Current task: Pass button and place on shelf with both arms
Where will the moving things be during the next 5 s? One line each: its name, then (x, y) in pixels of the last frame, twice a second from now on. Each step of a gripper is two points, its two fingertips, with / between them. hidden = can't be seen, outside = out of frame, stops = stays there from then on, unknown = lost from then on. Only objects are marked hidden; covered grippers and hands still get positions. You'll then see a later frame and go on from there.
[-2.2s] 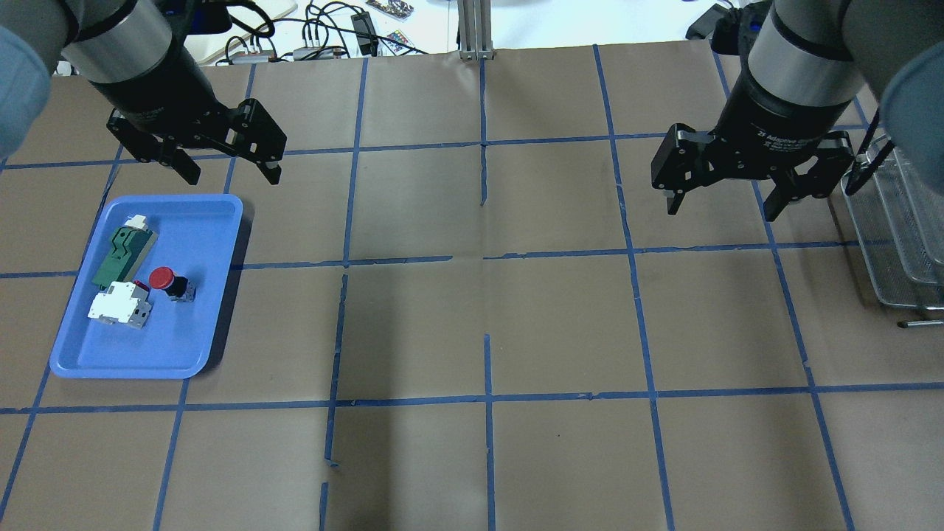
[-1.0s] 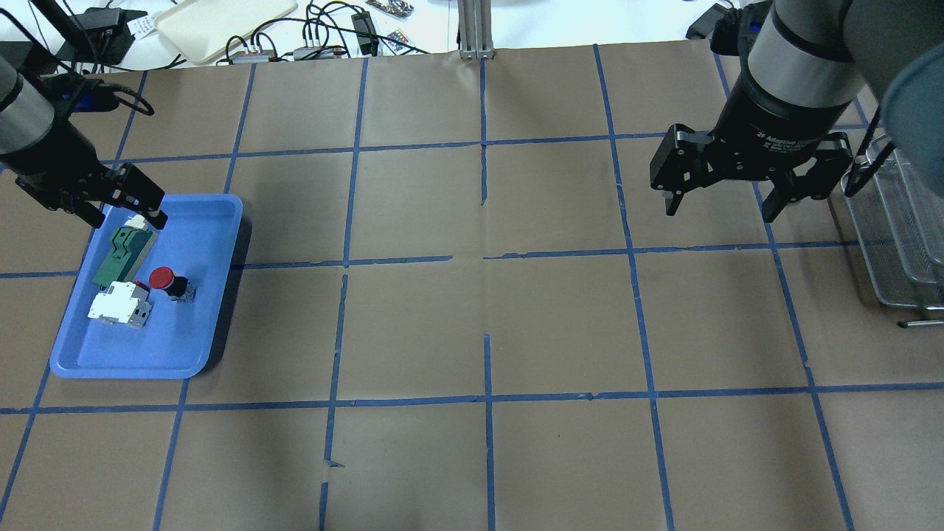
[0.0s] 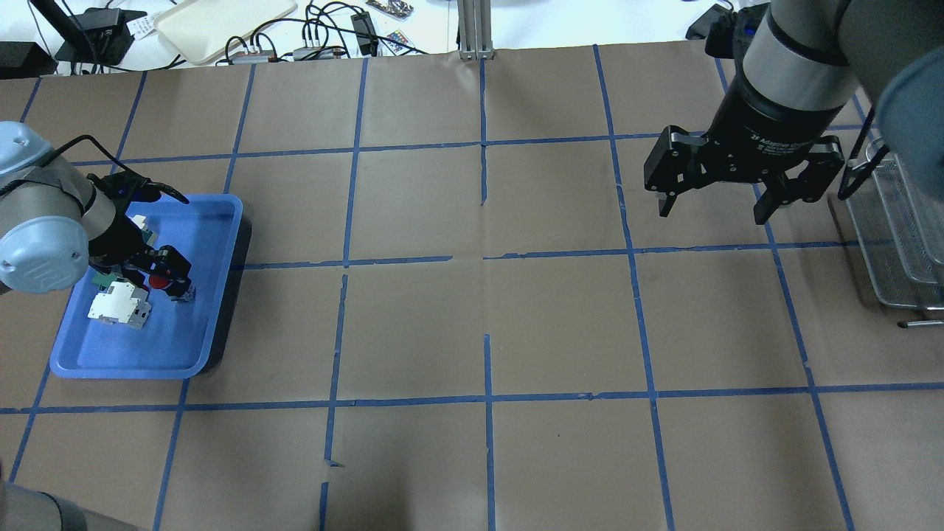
red push button: (171, 285) (180, 272) (224, 248) (359, 193) (463, 151) (536, 120) (551, 110) stops
robot's left gripper: (140, 282)/(186, 285) (154, 281)/(175, 282) (205, 257)/(221, 255) (341, 202)/(349, 191) (477, 158)/(483, 139) (529, 135)/(536, 110) (544, 126)/(552, 101) stops
robot's right gripper: (667, 209)/(755, 217) (664, 205)/(751, 212) (661, 195)/(742, 190) (670, 175)/(731, 153) (677, 166)/(722, 131) (686, 168)/(721, 134) (678, 171)/(702, 127) (658, 164)/(668, 100) (623, 153)/(628, 87) (584, 149)/(588, 80) (571, 146)/(575, 78)

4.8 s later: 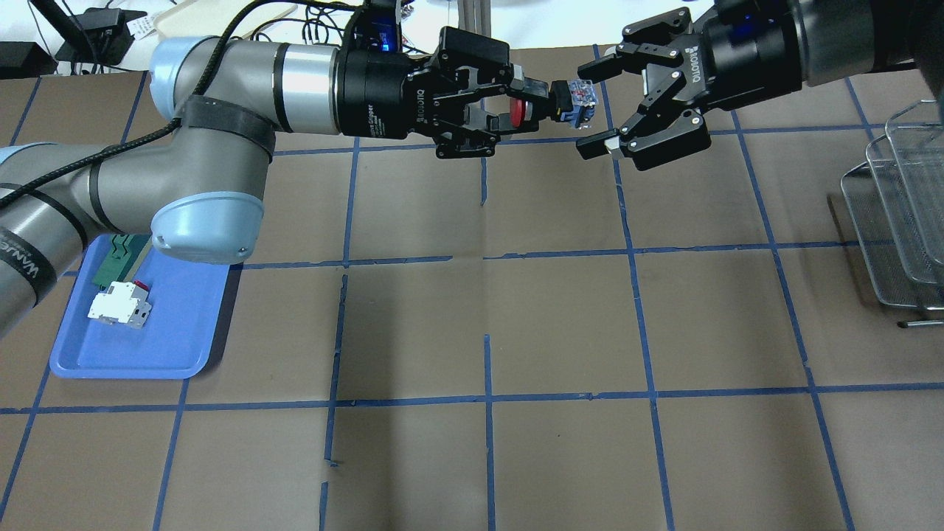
red push button: (553, 103) (553, 103) (553, 103) (553, 110) (557, 114) (605, 129) (743, 119) (878, 125) hidden hidden hidden
robot's left gripper: (545, 121)/(553, 94) (545, 121)/(553, 95) (545, 123)/(553, 96) (545, 125)/(553, 98) (537, 133)/(551, 83) (511, 138)/(538, 75) (443, 135)/(490, 92) (344, 168)/(407, 139) (250, 187)/(325, 176) (237, 181)/(311, 182) (235, 180)/(309, 183)
robot's right gripper: (575, 148)/(579, 80) (564, 147)/(569, 80) (554, 153)/(558, 89) (547, 145)/(549, 110) (550, 146)/(551, 117) (599, 158)/(601, 130) (744, 140)/(751, 117) (895, 139)/(910, 116) outside outside outside

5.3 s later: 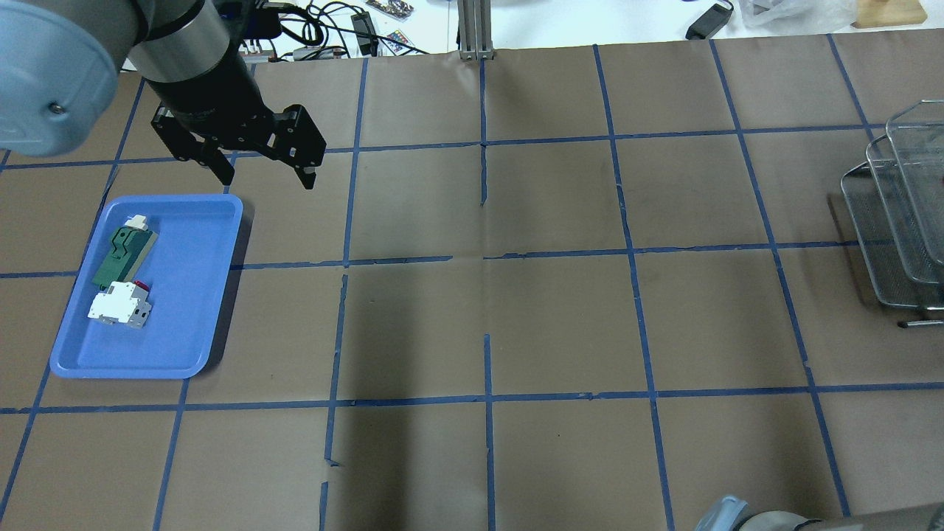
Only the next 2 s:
robot's right gripper: outside (919, 168)/outside (745, 184)/(824, 170) (652, 209)/(736, 204) (654, 227)/(738, 227)

